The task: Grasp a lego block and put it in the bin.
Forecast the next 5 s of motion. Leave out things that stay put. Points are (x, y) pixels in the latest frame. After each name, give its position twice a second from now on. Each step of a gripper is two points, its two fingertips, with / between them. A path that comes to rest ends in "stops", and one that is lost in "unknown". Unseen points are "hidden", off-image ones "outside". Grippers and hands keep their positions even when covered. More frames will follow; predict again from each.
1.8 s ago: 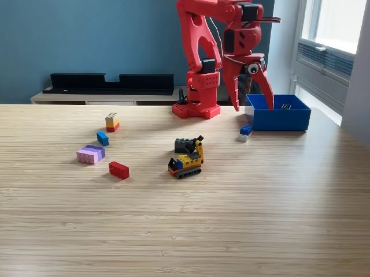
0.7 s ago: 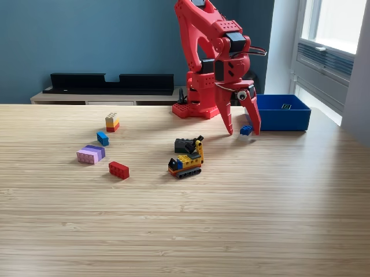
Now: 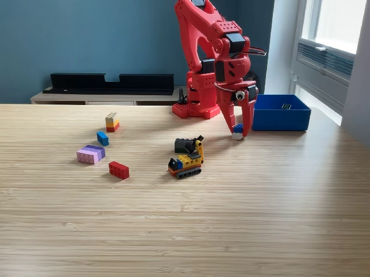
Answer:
blue and white lego block: (238, 132) (251, 90) (258, 76) (257, 82) (257, 97) (263, 111) stops
gripper: (239, 137)/(243, 137) (251, 100)/(256, 100) (257, 80)/(261, 80) (256, 84)/(260, 84) (253, 96)/(258, 98) (260, 95)/(271, 98) (241, 97)/(241, 97) (217, 100)/(217, 100) (217, 101)/(217, 101) (217, 101)/(217, 101) (202, 109)/(202, 109)

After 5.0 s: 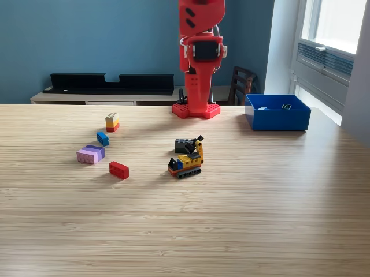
yellow lego excavator: (187, 161) (187, 161) (187, 161) (187, 161) (187, 161) (187, 161) (187, 161) (191, 158) (205, 141) (236, 120) (268, 98)
gripper: (205, 107)/(205, 107) (162, 114)/(162, 114) (167, 119)/(172, 123) (173, 138)/(181, 147) (172, 149)/(179, 161) (185, 162)/(192, 173) (186, 168)/(190, 175) (187, 165)/(189, 171) (203, 145)/(205, 152) (255, 111)/(263, 116) (273, 99)/(284, 102)

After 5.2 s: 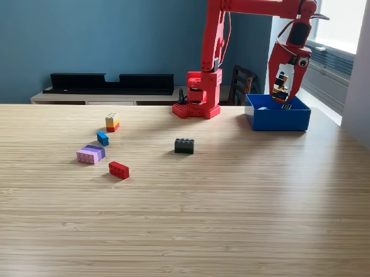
yellow lego excavator: (280, 89) (271, 100) (277, 108) stops
gripper: (273, 96)/(284, 99) (264, 97)/(283, 104) (275, 97)/(277, 98) (239, 100)/(239, 100) (210, 101)/(210, 101) (204, 102)/(204, 102) (182, 102)/(182, 102) (129, 99)/(129, 99) (99, 107)/(92, 107) (99, 124)/(85, 126) (96, 136)/(77, 141)

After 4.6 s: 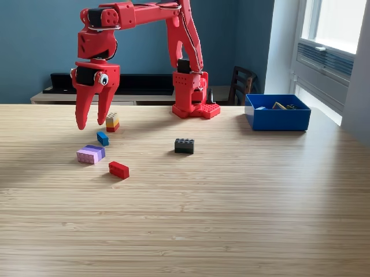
pink and purple lego block: (91, 154) (91, 154) (91, 154) (91, 154) (91, 154) (96, 154) (108, 154) (152, 114) (241, 80) (260, 80) (261, 96)
gripper: (99, 128)/(84, 131) (98, 138)/(78, 144) (103, 145)/(85, 155) (102, 148)/(87, 159) (98, 156)/(84, 165) (95, 155)/(85, 160) (113, 155)/(104, 160) (156, 118)/(151, 121) (233, 86)/(239, 88) (259, 84)/(269, 86) (258, 84)/(269, 86)

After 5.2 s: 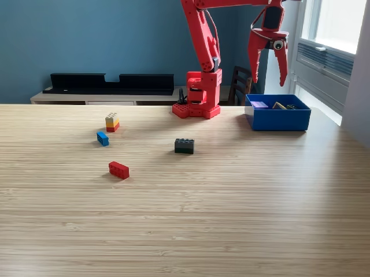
gripper: (258, 84)/(276, 87) (254, 86)/(254, 86) (203, 89)/(203, 89) (190, 94)/(190, 94) (190, 98)/(190, 98) (184, 99)/(184, 99) (147, 101)/(147, 101) (124, 102)/(124, 102) (114, 99)/(114, 99) (122, 110)/(122, 110) (121, 111)/(110, 110)

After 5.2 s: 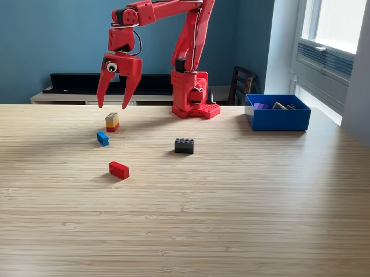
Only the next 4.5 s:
white, yellow and red lego block: (112, 122) (112, 122) (112, 122) (112, 122) (118, 122) (123, 123) (134, 112) (179, 102) (249, 90) (275, 79)
gripper: (120, 110)/(104, 109) (119, 113)/(103, 112) (115, 116)/(101, 114) (116, 119)/(104, 117) (123, 128)/(115, 128) (121, 129)/(117, 129) (133, 119)/(129, 121) (168, 111)/(165, 112) (253, 98)/(255, 99) (274, 85)/(279, 86)

